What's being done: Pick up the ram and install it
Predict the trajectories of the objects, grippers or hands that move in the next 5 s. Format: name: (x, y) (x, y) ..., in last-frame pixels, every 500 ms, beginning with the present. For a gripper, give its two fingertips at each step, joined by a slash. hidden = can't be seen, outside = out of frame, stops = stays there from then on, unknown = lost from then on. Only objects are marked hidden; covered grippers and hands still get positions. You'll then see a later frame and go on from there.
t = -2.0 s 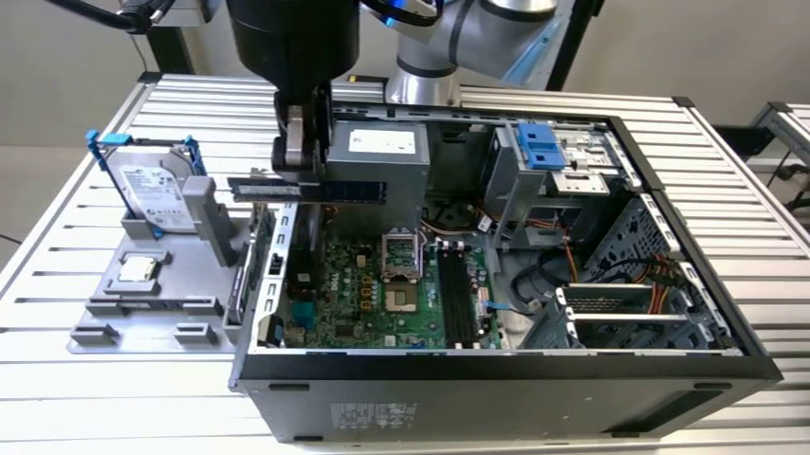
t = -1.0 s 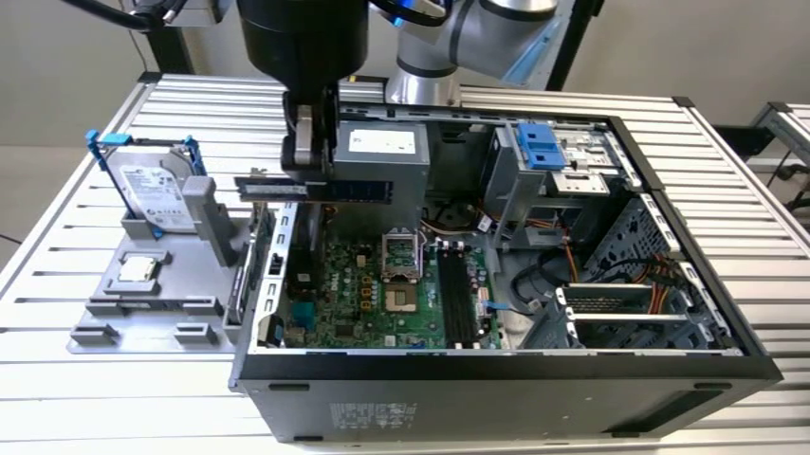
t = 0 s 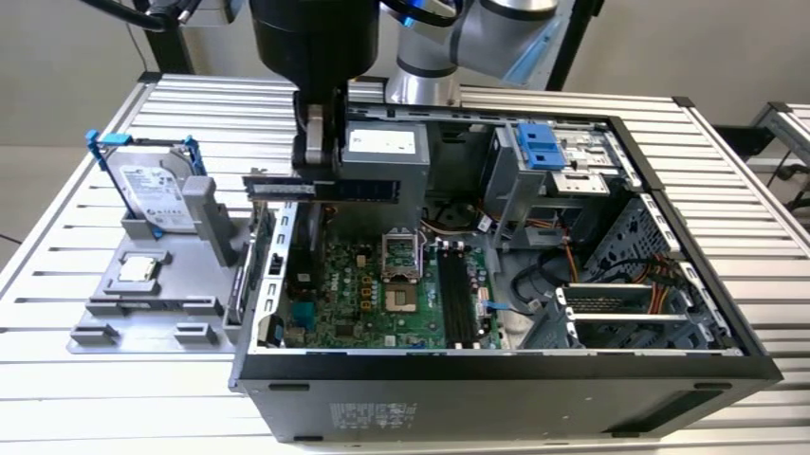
RAM stick: (321, 190) (326, 188) (330, 187) (336, 186) (342, 185) (348, 184) (354, 182) (359, 180) (366, 180) (372, 179) (378, 178)
gripper: (331, 191)/(331, 191) (334, 190)/(334, 190) (340, 188)/(340, 188) (346, 187)/(346, 187) (352, 186)/(352, 186) (358, 184)/(358, 184) (364, 183)/(364, 183) (369, 182)/(369, 182) (375, 181)/(375, 181) (380, 181)/(380, 181) (386, 181)/(386, 181)

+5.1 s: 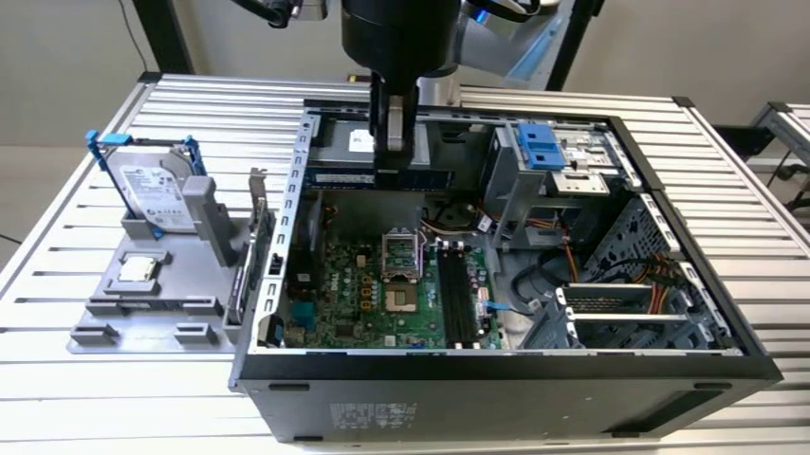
RAM stick: (380, 178) (391, 179) (401, 179) (411, 179) (422, 180) (433, 181) (443, 181) (453, 181) (463, 181) (472, 181) (482, 181)
gripper: (387, 181)/(387, 181) (396, 181)/(396, 181) (408, 181)/(408, 181) (418, 181)/(418, 181) (428, 181)/(428, 181) (438, 182)/(438, 182) (448, 182)/(448, 182) (458, 182)/(458, 182) (467, 182)/(467, 182) (476, 183)/(476, 183) (486, 183)/(486, 183)

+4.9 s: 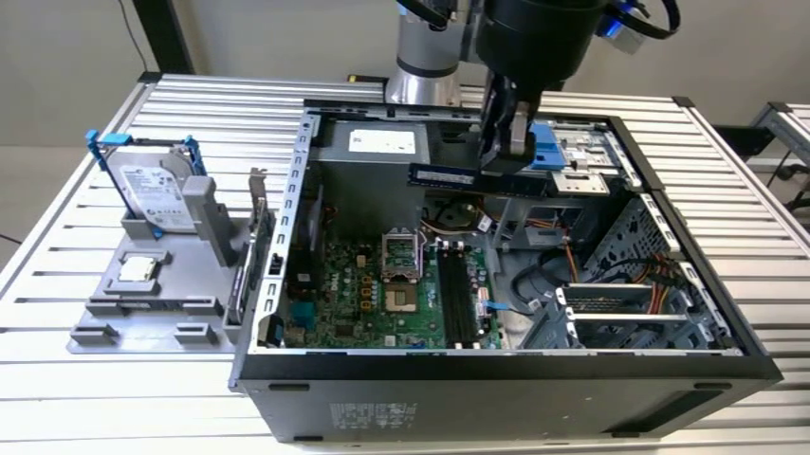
RAM stick: (480, 181) (490, 181) (500, 182) (503, 182) (506, 182) (509, 182) stops
gripper: (484, 183)/(484, 183) (494, 183)/(494, 183) (506, 183)/(506, 183) (516, 184)/(516, 184) stops

